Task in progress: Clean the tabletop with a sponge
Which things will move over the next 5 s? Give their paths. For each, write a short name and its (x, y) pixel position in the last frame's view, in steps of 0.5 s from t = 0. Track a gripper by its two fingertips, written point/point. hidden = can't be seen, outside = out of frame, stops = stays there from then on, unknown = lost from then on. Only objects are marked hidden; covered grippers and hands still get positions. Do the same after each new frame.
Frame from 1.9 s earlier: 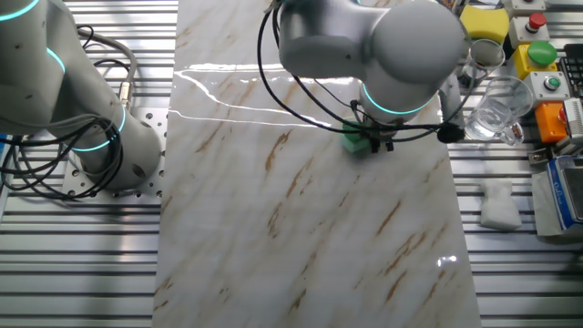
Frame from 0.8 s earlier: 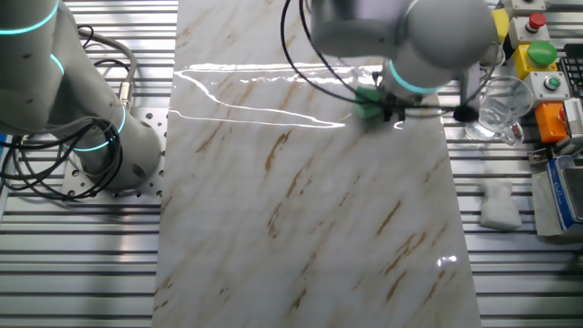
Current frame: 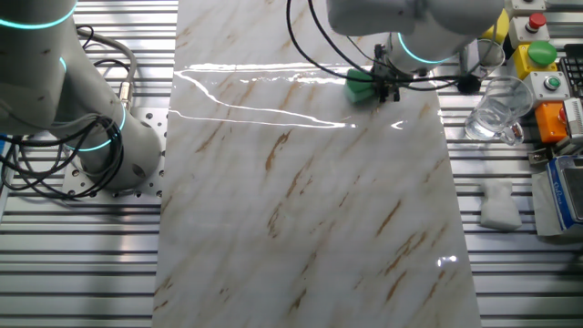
green sponge: (369, 86) (363, 95) (361, 112) (360, 131) (356, 148) (350, 165) (357, 175) (380, 174) (388, 156) (381, 126) (373, 123)
gripper: (375, 83)/(375, 86) (367, 91)/(368, 94) (368, 114)/(369, 117) (367, 134)/(368, 137) (363, 148)/(364, 151) (356, 163)/(358, 166) (367, 173)/(368, 176) (394, 170)/(396, 173) (400, 149)/(401, 152) (391, 123)/(392, 126) (380, 117)/(381, 120)

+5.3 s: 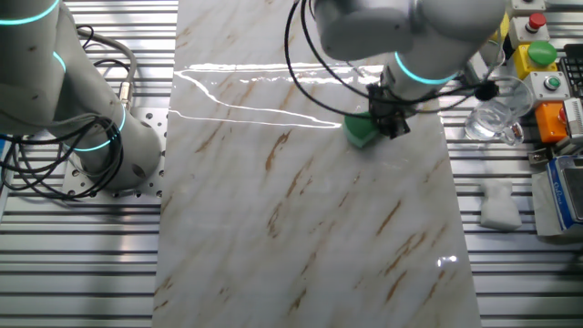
green sponge: (367, 126) (369, 141) (372, 159) (376, 169) (383, 164) (386, 156) (376, 140) (371, 128) stops
gripper: (376, 122)/(377, 125) (374, 141)/(376, 144) (377, 159)/(379, 161) (387, 170)/(390, 172) (400, 165)/(402, 167) (393, 150)/(394, 153) (386, 135)/(388, 138) (380, 121)/(381, 124) stops

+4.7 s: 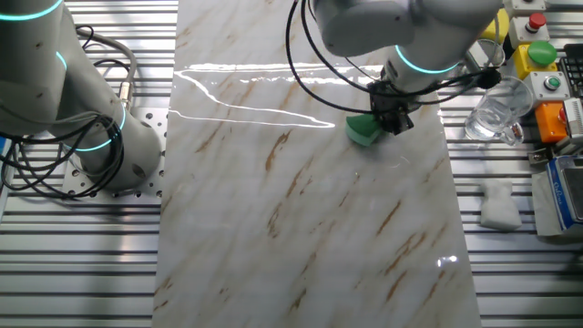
green sponge: (369, 124) (369, 125) (369, 124) (369, 124) (369, 124) (370, 124) (368, 125) (370, 139) (370, 155) (370, 161) (370, 164)
gripper: (378, 121)/(380, 124) (378, 121)/(380, 124) (378, 121)/(379, 123) (378, 121)/(379, 124) (379, 120)/(380, 123) (379, 120)/(380, 123) (377, 120)/(377, 123) (377, 139)/(378, 142) (377, 156)/(379, 159) (378, 165)/(380, 168) (379, 166)/(380, 169)

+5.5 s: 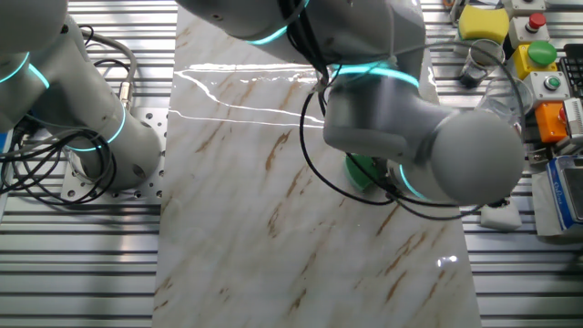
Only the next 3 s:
gripper: (380, 165)/(382, 169) (396, 153)/(408, 173) (421, 148)/(436, 169) (423, 157)/(425, 160) (426, 159)/(426, 159) (442, 192)/(442, 192) (452, 224)/(452, 224)

